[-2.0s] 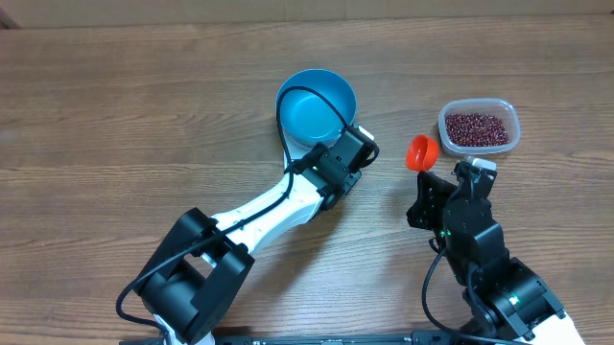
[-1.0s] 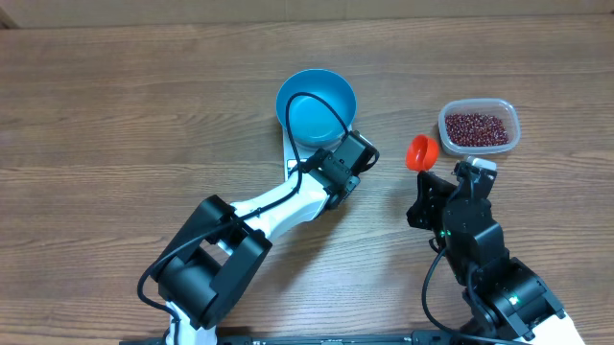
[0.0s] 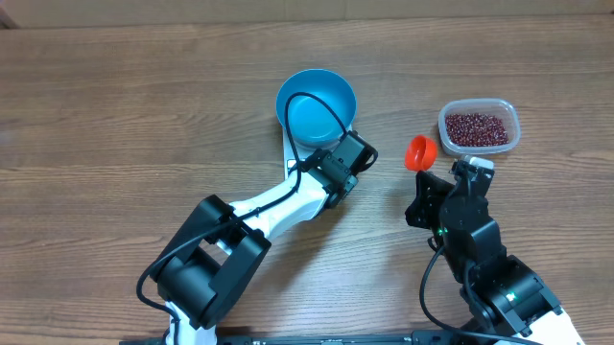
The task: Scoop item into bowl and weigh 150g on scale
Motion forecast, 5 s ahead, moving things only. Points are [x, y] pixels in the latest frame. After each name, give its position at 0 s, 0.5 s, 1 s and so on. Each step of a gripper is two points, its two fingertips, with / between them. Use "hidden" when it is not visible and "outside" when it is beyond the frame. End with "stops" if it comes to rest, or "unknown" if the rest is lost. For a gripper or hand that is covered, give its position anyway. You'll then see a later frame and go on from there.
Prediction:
robot's left gripper: [328, 168]/[328, 168] [328, 168]/[328, 168] [326, 166]/[326, 166] [335, 179]/[336, 180] [337, 175]/[337, 175] [337, 169]/[337, 169] [329, 167]/[329, 167] stops

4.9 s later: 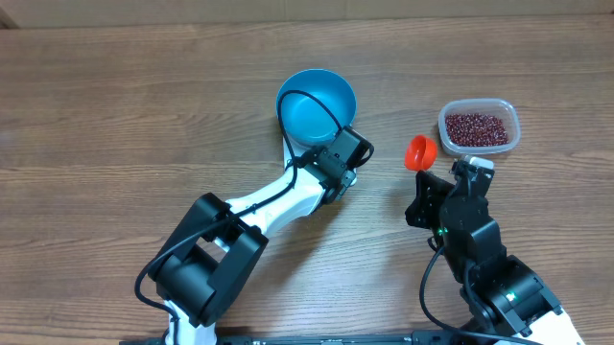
orange measuring scoop: [420, 156] [420, 156] [420, 156] [420, 156] [420, 156] [420, 156] [416, 159] [404, 165] [391, 171] [384, 176] [381, 180]
robot's left gripper: [328, 166]/[328, 166] [330, 166]/[330, 167] [330, 166]/[330, 166] [328, 167]/[328, 167] [328, 167]/[328, 167] [328, 167]/[328, 167] [328, 171]/[328, 172] [316, 163]/[327, 171] [289, 154]/[334, 184] [287, 156]/[332, 187] [289, 158]/[333, 192]
robot's right gripper: [422, 175]/[422, 175] [422, 175]/[422, 175] [422, 175]/[422, 175] [422, 176]/[422, 176] [422, 176]/[422, 176] [422, 176]/[422, 176] [422, 176]/[422, 176] [420, 176]/[420, 176] [399, 188]/[399, 188] [392, 192]/[392, 192] [388, 194]/[388, 194]

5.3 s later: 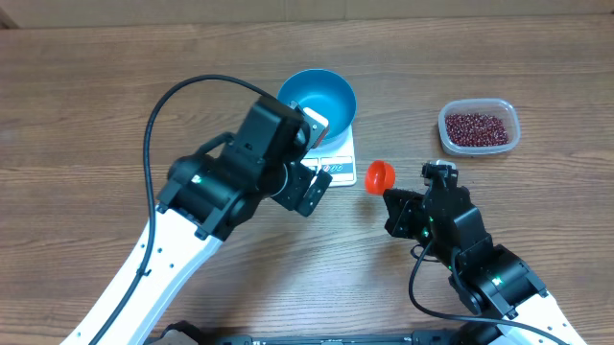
orange measuring scoop: [381, 180] [384, 166] [394, 155] [412, 153] [428, 161] [436, 164] [435, 159] [434, 155] [434, 154] stops
robot's left gripper: [275, 149]/[322, 181] [262, 151]/[307, 185] [238, 147]/[276, 185] [237, 145]/[273, 186] [237, 145]/[273, 185] [237, 145]/[273, 185] [236, 144]/[271, 185] [240, 146]/[273, 188] [242, 149]/[274, 191] [243, 151]/[274, 193] [247, 152]/[278, 194]
robot's right gripper: [388, 194]/[388, 194] [393, 186]/[393, 186] [399, 170]/[399, 170] [410, 171]/[410, 171] [451, 176]/[451, 176] [437, 177]/[437, 177] [440, 169]/[440, 169] [440, 165]/[440, 165] stops

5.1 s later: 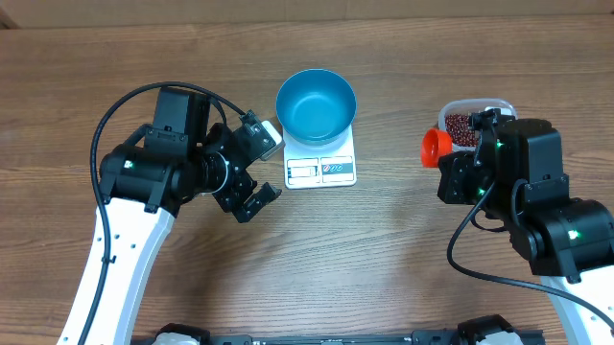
orange measuring scoop: [437, 150] [437, 150] [437, 150] [437, 150] [440, 156] [444, 163] [446, 167] [445, 164] [451, 147] [494, 118] [513, 109]
robot's right gripper: [443, 162]/[443, 162] [444, 162]/[444, 162] [444, 162]/[444, 162] [444, 162]/[444, 162] [444, 163]/[444, 163] [449, 173]/[449, 173] [452, 182]/[452, 182] [450, 172]/[450, 172] [442, 163]/[442, 163] [522, 113]/[522, 113] [510, 101]/[511, 101]

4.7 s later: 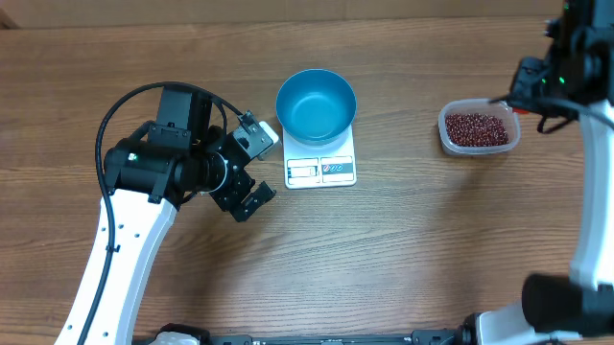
orange measuring scoop: [521, 103] [507, 113] [503, 119] [504, 124] [496, 132] [486, 134] [483, 135] [482, 131] [476, 127] [481, 127] [491, 131]
robot's right gripper: [528, 97]/[528, 97] [506, 104]/[506, 104] [498, 111]/[498, 111] [499, 119]/[499, 119] [490, 127]/[490, 127] [478, 127]/[478, 127] [487, 128]/[487, 128] [482, 130]/[482, 130] [476, 130]/[476, 130] [488, 136]/[488, 136] [505, 140]/[505, 140]

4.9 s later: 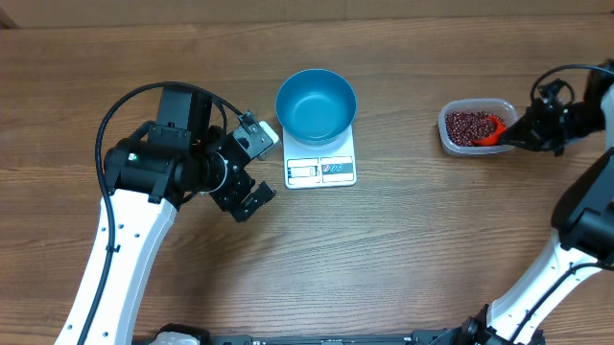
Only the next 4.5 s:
orange measuring scoop: [490, 131] [495, 131] [490, 129] [486, 125] [479, 114] [468, 99] [427, 87] [371, 93] [332, 93] [328, 97]
robot's right gripper: [501, 140]/[501, 140] [508, 139]/[508, 139] [505, 137]/[505, 137] [502, 134]/[502, 134] [497, 125]/[497, 125] [487, 113]/[487, 113] [443, 101]/[443, 101] [389, 107]/[389, 107] [353, 108]/[353, 108] [348, 108]/[348, 108]

